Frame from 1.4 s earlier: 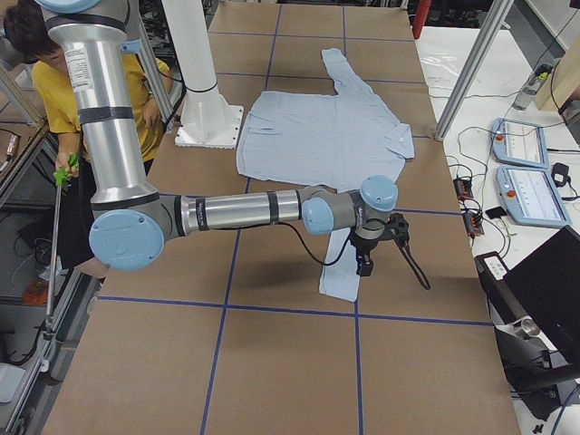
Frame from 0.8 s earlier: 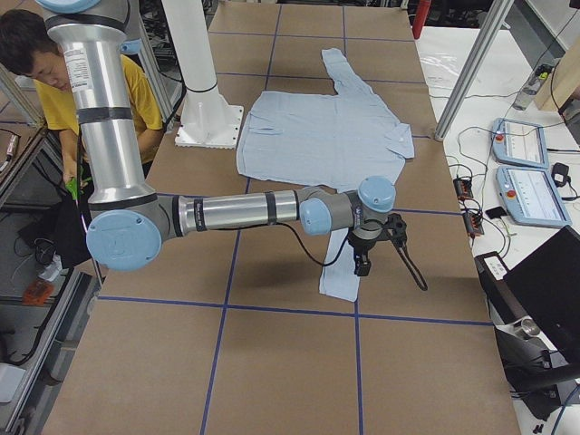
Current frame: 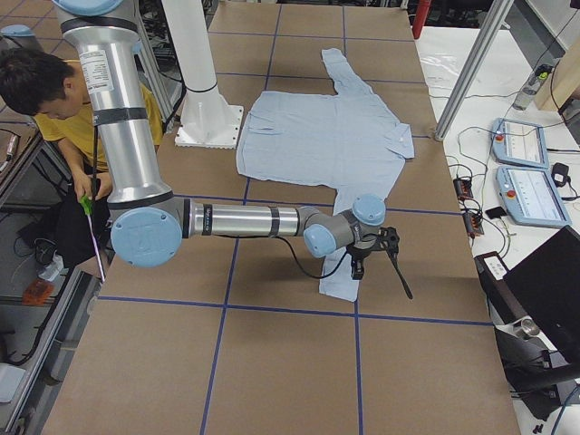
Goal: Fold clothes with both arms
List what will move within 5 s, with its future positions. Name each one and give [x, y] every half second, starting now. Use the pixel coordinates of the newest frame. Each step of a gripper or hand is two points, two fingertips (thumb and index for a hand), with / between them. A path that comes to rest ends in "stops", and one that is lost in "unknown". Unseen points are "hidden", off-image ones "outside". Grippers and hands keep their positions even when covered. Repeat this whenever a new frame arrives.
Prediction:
hand on the left: [90, 193]/[83, 202] [90, 199]/[84, 208] [90, 205]/[85, 213] [85, 199]/[79, 205] [74, 178]/[67, 183] [63, 158]/[54, 161] [62, 152]/[53, 155] [65, 152]/[56, 156] stops
hand on the right: [98, 188]/[95, 198] [98, 193]/[96, 204] [99, 198]/[96, 210] [99, 201]/[96, 213] [99, 201]/[97, 214] [99, 202]/[98, 215] [98, 202]/[98, 215] stops
robot's right gripper: [353, 256]/[354, 277] [351, 275]/[353, 295] [349, 283]/[349, 303] [346, 285]/[346, 304] [346, 288]/[345, 302] [346, 291]/[345, 296] [349, 282]/[349, 282] [358, 239]/[358, 239] [360, 167]/[360, 167] [369, 127]/[368, 127] [363, 106]/[363, 107]

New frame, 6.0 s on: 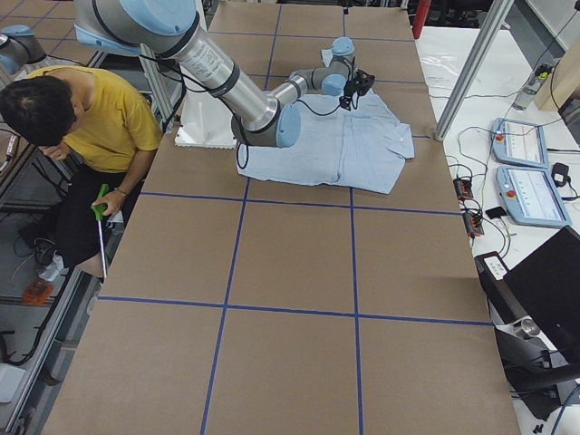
hand on the left: [65, 152]/[56, 159] [77, 166]/[69, 174] [89, 179]/[82, 189] [98, 190]/[92, 201] [97, 191]/[90, 203] [96, 192]/[89, 203] [94, 193]/[88, 204] [94, 194]/[89, 206] [96, 195]/[93, 210] [101, 191]/[97, 208] [102, 190]/[97, 208]
hand on the right: [94, 203]/[100, 215] [94, 203]/[99, 215] [93, 203]/[98, 215] [93, 203]/[98, 216] [96, 202]/[97, 215] [98, 201]/[96, 214] [98, 200]/[95, 213] [100, 200]/[97, 213] [105, 200]/[102, 215] stops
robot's left gripper: [350, 12]/[347, 19] [348, 38]/[344, 44] [341, 42]/[335, 48] [339, 45]/[334, 51] [338, 47]/[335, 51] [337, 47]/[335, 51] [336, 48]/[333, 52] [335, 49]/[333, 52] [333, 51]/[332, 53] [331, 53]/[331, 53] [346, 59]/[346, 59]
robot's right gripper: [359, 96]/[349, 110] [360, 93]/[349, 109] [360, 95]/[349, 111] [360, 99]/[350, 115] [360, 101]/[350, 116] [360, 100]/[350, 116] [361, 104]/[352, 121] [361, 105]/[352, 122] [361, 105]/[352, 122] [361, 108]/[352, 125] [360, 133]/[351, 151]

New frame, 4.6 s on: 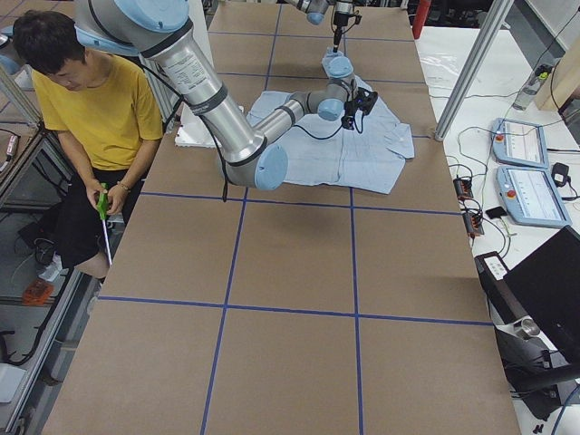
hand on the left: [102, 190]/[98, 208] [102, 190]/[97, 208] [102, 190]/[96, 208] [101, 193]/[97, 209] [101, 198]/[97, 212] [102, 202]/[99, 215] [105, 204]/[102, 217] [108, 206]/[105, 218] [109, 209]/[105, 220] [106, 211]/[104, 222] [104, 205]/[101, 217]
robot's left gripper: [333, 54]/[333, 54] [347, 63]/[347, 63] [344, 99]/[344, 99] [345, 122]/[345, 122] [336, 120]/[339, 119] [321, 98]/[325, 95] [326, 89]/[328, 87] stops
robot's right gripper: [361, 111]/[352, 128] [360, 140]/[352, 159] [360, 180]/[355, 200] [360, 190]/[356, 211] [356, 191]/[351, 212] [327, 169]/[319, 188] [278, 150]/[267, 166] [255, 155]/[243, 168] [253, 163]/[241, 175] [250, 167]/[241, 176] [246, 173]/[246, 173]

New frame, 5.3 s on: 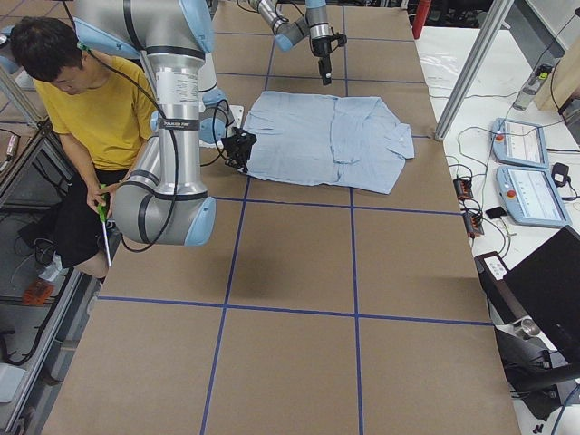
light blue shirt: [324, 141] [324, 141] [324, 141] [324, 141] [324, 141] [324, 141] [325, 141] [325, 140] [327, 139] [329, 138] [338, 139]
hand on the left: [102, 201]/[100, 213] [103, 213]/[101, 226] [105, 226]/[102, 238] [105, 233]/[103, 246] [105, 235]/[104, 248] [98, 238]/[96, 250] [99, 238]/[97, 250] [103, 238]/[101, 250] [101, 239]/[99, 251] [98, 239]/[97, 251] [96, 229]/[96, 242]
hand on the right: [100, 191]/[108, 209] [98, 196]/[106, 214] [95, 201]/[104, 218] [94, 204]/[103, 221] [93, 205]/[102, 222] [83, 210]/[94, 225] [85, 211]/[97, 226] [93, 210]/[104, 227] [89, 210]/[100, 226] stops
robot's left gripper: [325, 87]/[328, 85] [297, 92]/[299, 95] [277, 88]/[279, 94] [267, 90]/[268, 97] [264, 90]/[266, 97] [263, 91]/[265, 97] [263, 95]/[264, 95] [262, 89]/[262, 89] [261, 79]/[261, 79] [270, 73]/[270, 73] [298, 67]/[298, 67]
robot's right gripper: [246, 172]/[246, 172] [250, 169]/[250, 169] [250, 169]/[250, 169] [250, 168]/[250, 168] [250, 168]/[250, 168] [250, 167]/[250, 167] [250, 167]/[250, 167] [251, 168]/[251, 168] [251, 166]/[251, 166] [261, 161]/[261, 161] [283, 154]/[283, 154]

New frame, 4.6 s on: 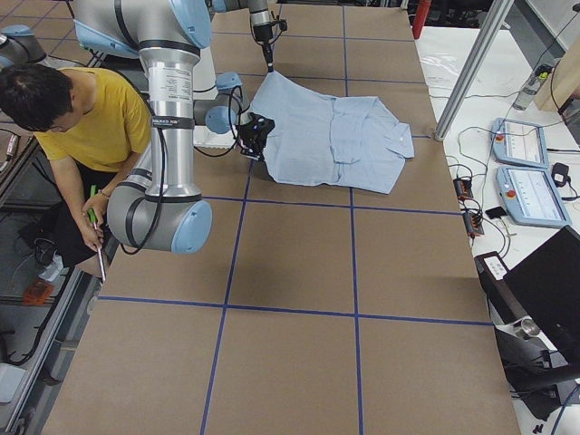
light blue shirt: [330, 138] [340, 139] [349, 141] [353, 141] [356, 142] [359, 142] stops
hand on the left: [98, 239]/[97, 251] [96, 227]/[96, 239] [94, 213]/[93, 226] [79, 173]/[74, 179] [65, 138]/[56, 137] [60, 140]/[50, 140] [62, 139]/[54, 135] [64, 138]/[59, 131] [66, 140]/[63, 131] [70, 154]/[66, 152] [73, 168]/[68, 172]
robot's left gripper: [274, 72]/[274, 72] [303, 67]/[303, 67] [318, 66]/[318, 66] [336, 74]/[336, 74] [351, 82]/[351, 82] [362, 87]/[362, 87] [371, 93]/[371, 93] [374, 92]/[374, 92] [377, 89]/[377, 89] stops
robot's right gripper: [265, 160]/[265, 160] [288, 152]/[288, 152] [310, 147]/[310, 148] [334, 155]/[334, 155] [355, 169]/[355, 170] [368, 177]/[368, 177] [374, 182]/[374, 182] [377, 182]/[377, 182] [379, 184]/[379, 184] [381, 181]/[379, 185] [384, 168]/[376, 182]

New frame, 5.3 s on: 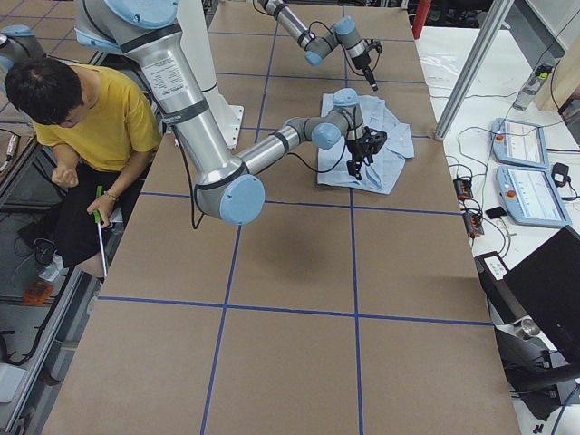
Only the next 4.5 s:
light blue shirt: [362, 143] [362, 143] [362, 143] [362, 143] [362, 143] [362, 143] [341, 148] [319, 153] [297, 157] [280, 160]
hand on the left: [75, 177]/[70, 185] [85, 197]/[82, 208] [94, 216]/[93, 230] [93, 214]/[93, 228] [92, 212]/[92, 225] [92, 210]/[92, 223] [93, 219]/[93, 232] [94, 228]/[95, 241] [96, 237]/[97, 249] [95, 238]/[95, 251]
hand on the right: [89, 209]/[101, 226] [89, 208]/[101, 226] [89, 207]/[101, 226] [93, 206]/[100, 224] [97, 205]/[99, 223] [101, 205]/[98, 221] [99, 205]/[97, 221] [96, 206]/[96, 221] [94, 207]/[94, 220] [100, 227]/[103, 246]
robot's left gripper: [373, 87]/[375, 91] [374, 85]/[375, 90] [375, 82]/[375, 87] [374, 81]/[375, 86] [374, 80]/[375, 85] [374, 80]/[374, 85] [373, 81]/[374, 85] [374, 81]/[374, 86] [370, 82]/[370, 86] [339, 82]/[341, 82]
robot's right gripper: [371, 164]/[361, 179] [352, 162]/[337, 177] [337, 162]/[322, 175] [326, 168]/[311, 179] [323, 174]/[309, 184] [322, 178]/[314, 184] [323, 182]/[323, 182] [299, 170]/[299, 170] [232, 164]/[232, 165] [196, 154]/[190, 159]

